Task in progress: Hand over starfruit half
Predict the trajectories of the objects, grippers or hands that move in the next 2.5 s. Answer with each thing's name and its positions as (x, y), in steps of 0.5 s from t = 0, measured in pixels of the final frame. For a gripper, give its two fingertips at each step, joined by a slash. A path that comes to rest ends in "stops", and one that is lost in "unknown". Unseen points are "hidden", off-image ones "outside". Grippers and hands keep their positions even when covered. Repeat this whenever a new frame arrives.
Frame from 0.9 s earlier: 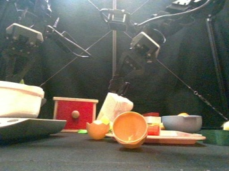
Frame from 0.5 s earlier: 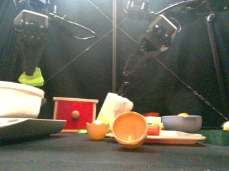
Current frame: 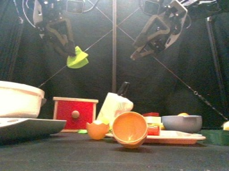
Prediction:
green starfruit half: (77, 59) (111, 45) (119, 45) (125, 48) (124, 51) (122, 51)
left gripper: (74, 56)/(69, 60) (108, 40)/(103, 48) (117, 40)/(112, 49) (123, 43)/(118, 51) (123, 46)/(116, 54) (126, 44)/(115, 58)
right gripper: (134, 46)/(131, 59) (127, 31)/(126, 49) (126, 36)/(125, 55) (125, 41)/(130, 56) (125, 46)/(130, 56) (125, 49)/(130, 55)

